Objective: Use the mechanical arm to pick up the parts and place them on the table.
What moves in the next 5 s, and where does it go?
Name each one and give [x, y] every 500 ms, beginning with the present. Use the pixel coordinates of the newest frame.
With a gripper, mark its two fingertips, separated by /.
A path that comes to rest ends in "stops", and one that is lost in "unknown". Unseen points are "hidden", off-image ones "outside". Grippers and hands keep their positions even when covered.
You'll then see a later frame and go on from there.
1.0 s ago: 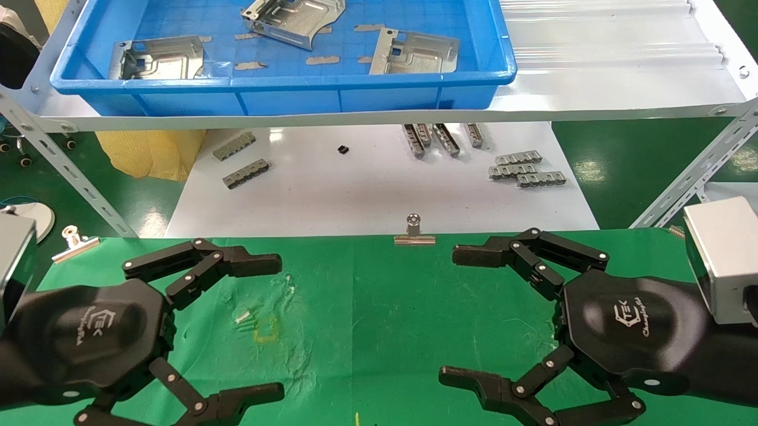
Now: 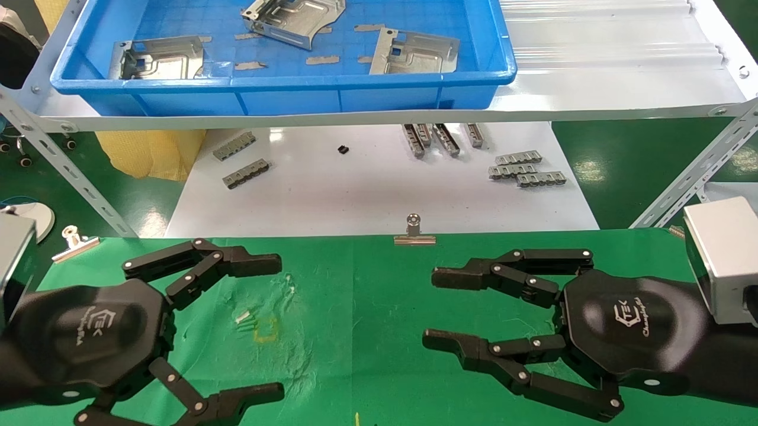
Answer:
stamped silver metal bracket: [295, 15] [295, 15] [295, 15] [295, 15] [295, 15] [295, 15] [295, 15] [295, 15] [295, 15] [299, 5] [294, 66]
robot's left gripper: [280, 375]/[277, 270] [280, 375]/[277, 270] [280, 375]/[277, 270] [280, 375]/[277, 269] [292, 223]/[277, 136] outside outside [293, 0]/outside [288, 2]/outside outside outside
robot's right gripper: [432, 347]/[436, 276] [427, 322]/[428, 297] [426, 312]/[427, 306] [426, 312]/[427, 306] [426, 312]/[427, 306] [426, 321]/[428, 297] [432, 347]/[436, 276] [443, 371]/[448, 261] [448, 378]/[452, 256] stops

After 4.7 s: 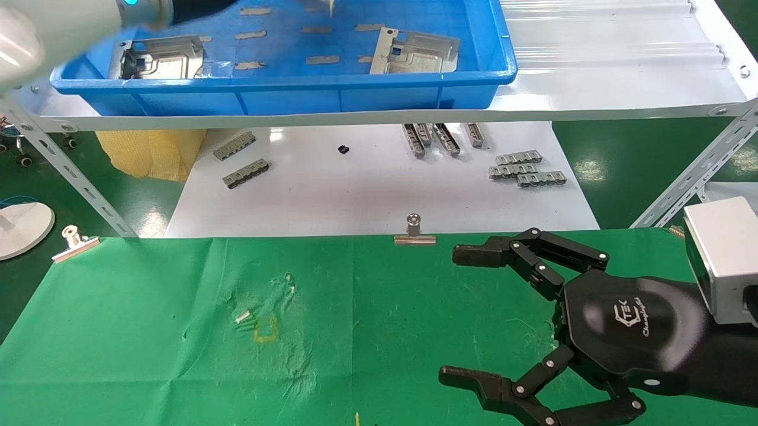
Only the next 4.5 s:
stamped silver metal bracket: [301, 0] [290, 110] [279, 220] [268, 330] [261, 337] stops
robot's left gripper: outside outside [289, 152]/[287, 142] [271, 281]/[271, 273] [271, 305]/[271, 295] [272, 302]/[269, 279] [273, 303]/[265, 260] [277, 294]/[265, 240] [279, 295]/[266, 232] [279, 326]/[271, 244]

